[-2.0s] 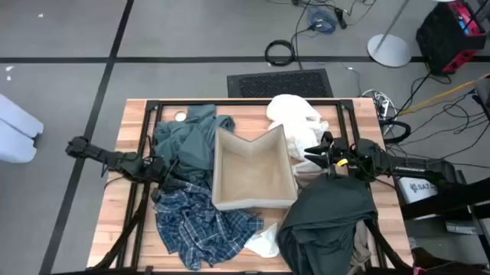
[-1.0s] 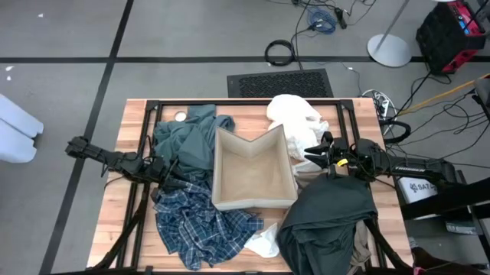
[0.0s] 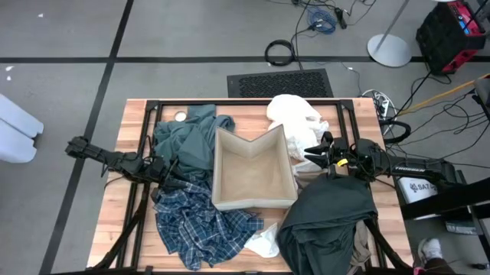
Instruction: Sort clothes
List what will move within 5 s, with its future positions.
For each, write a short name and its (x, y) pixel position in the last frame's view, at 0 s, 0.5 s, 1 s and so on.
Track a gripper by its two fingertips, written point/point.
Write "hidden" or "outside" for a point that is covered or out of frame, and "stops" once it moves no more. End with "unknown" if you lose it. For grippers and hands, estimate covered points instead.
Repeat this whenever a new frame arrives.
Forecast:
robot's left gripper: (190, 181)/(188, 188) (190, 182)/(188, 188) (190, 182)/(188, 188) (190, 182)/(188, 188) (190, 182)/(188, 188) (190, 182)/(188, 188) (190, 181)/(188, 188) (190, 181)/(188, 188) (192, 176)/(190, 183) (188, 161)/(187, 167) (175, 138)/(175, 145)
robot's right gripper: (304, 155)/(304, 150) (304, 155)/(304, 150) (304, 155)/(304, 150) (304, 155)/(304, 150) (304, 155)/(304, 150) (304, 155)/(304, 150) (304, 155)/(304, 150) (304, 155)/(304, 150) (304, 155)/(304, 150) (304, 155)/(304, 150) (310, 136)/(311, 131)

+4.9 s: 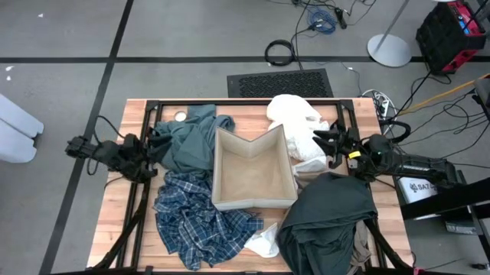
white sock: (309, 166) (309, 166) (309, 166) (309, 166) (308, 165) (305, 163) (304, 152) (279, 141) (250, 160) (240, 170) (244, 176)
robot's left gripper: (174, 138)/(174, 145) (161, 122)/(163, 129) (168, 116)/(173, 123) (175, 121)/(179, 127) stops
robot's right gripper: (312, 137)/(312, 132) (312, 139)/(317, 132) (320, 157)/(327, 148) (320, 162)/(325, 152) (322, 160)/(323, 158) (321, 156)/(321, 156) (307, 129)/(307, 129) (276, 131)/(276, 131) (243, 144)/(243, 144) (250, 156)/(250, 154) (256, 167)/(256, 158)

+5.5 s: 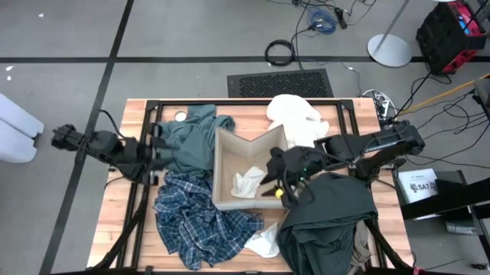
white sock: (263, 242) (263, 242) (263, 242) (263, 242) (263, 242) (263, 242) (263, 242) (263, 242) (264, 242) (265, 241) (253, 232)
robot's left gripper: (184, 155)/(183, 165) (231, 210)/(227, 218) (251, 234)/(247, 241) (255, 229)/(251, 235) (254, 235)/(250, 242) (251, 244)/(248, 252) (259, 245)/(256, 251) (255, 237)/(251, 243) (253, 240)/(250, 245) (257, 239)/(257, 239) (237, 222)/(237, 222)
robot's right gripper: (262, 196)/(260, 187) (271, 215)/(270, 204) (275, 210)/(275, 199) (273, 205)/(274, 194) (269, 199)/(271, 188) (268, 199)/(269, 188) (267, 197)/(269, 187) (268, 197)/(269, 187) (266, 199)/(268, 188) (268, 198)/(270, 187) (278, 209)/(280, 198)

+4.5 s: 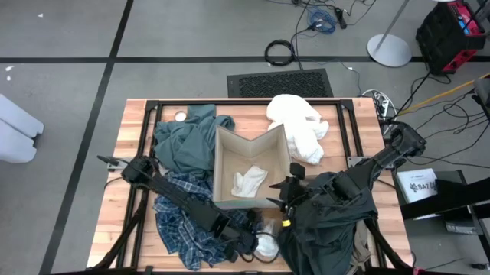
white sock: (265, 241) (253, 232) (242, 223) (242, 219) (244, 213) (253, 197) (248, 173) (247, 166) (249, 169) stops
robot's left gripper: (257, 239)/(257, 239) (237, 222)/(237, 222) (237, 221)/(237, 221) (238, 218)/(238, 219) (234, 202)/(233, 207) (194, 178)/(196, 186) (187, 165)/(190, 172) (186, 164)/(190, 171) (188, 166)/(191, 173) stops
robot's right gripper: (268, 198)/(270, 187) (278, 209)/(280, 198) (254, 226)/(254, 208) (240, 222)/(239, 207) (242, 215)/(242, 215) (263, 183)/(263, 183) (254, 151)/(254, 151) (247, 157)/(248, 154) (252, 155)/(256, 149) (257, 141)/(261, 134) (303, 102)/(311, 98)

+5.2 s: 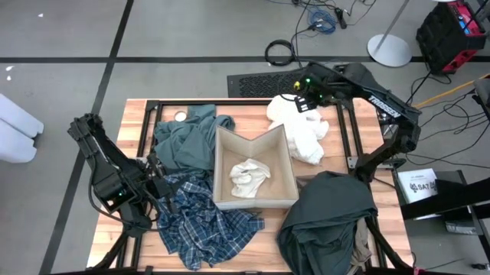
white shirt: (297, 126) (297, 126) (297, 126) (298, 126) (302, 124) (314, 119) (316, 112) (314, 107) (316, 111) (315, 114) (314, 116)
robot's left gripper: (189, 168)/(192, 176) (190, 172)/(193, 179) (191, 173)/(193, 180) (191, 173)/(193, 180) (191, 173)/(193, 180) (191, 173)/(193, 180) (191, 173)/(193, 180) (201, 156)/(206, 162) (252, 157)/(253, 165) (267, 146)/(270, 160) (274, 132)/(280, 149)
robot's right gripper: (309, 103)/(318, 100) (314, 120)/(321, 118) (306, 126)/(312, 124) (311, 124)/(311, 124) (315, 93)/(315, 93) (330, 74)/(330, 74) (350, 55)/(350, 55) (335, 43)/(335, 43) (348, 49)/(348, 49) (342, 57)/(342, 57) (338, 59)/(338, 59)

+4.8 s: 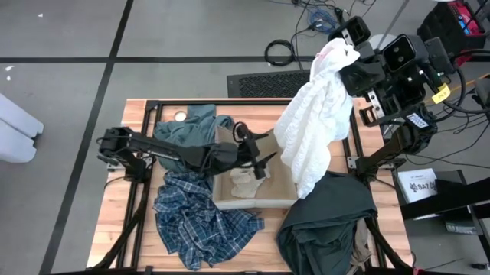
white shirt: (313, 116) (316, 116) (318, 117) (313, 111) (294, 120) (282, 135) (276, 152) (260, 160) (248, 164) (246, 169) (248, 173)
robot's left gripper: (269, 132)/(277, 150) (279, 125)/(287, 142) (290, 140)/(290, 141) (262, 105)/(262, 105) (231, 91)/(231, 91) (254, 132)/(255, 133) (239, 153)/(239, 153) (224, 150)/(225, 157) (184, 134)/(185, 145) (176, 136)/(177, 147) (180, 138)/(180, 149)
robot's right gripper: (340, 58)/(340, 58) (335, 60)/(335, 60) (362, 52)/(362, 52) (406, 35)/(406, 34) (333, 51)/(333, 51) (329, 66)/(329, 66) (291, 109)/(291, 109) (256, 127)/(256, 127) (237, 124)/(237, 124) (233, 154)/(233, 154) (255, 158)/(255, 158)

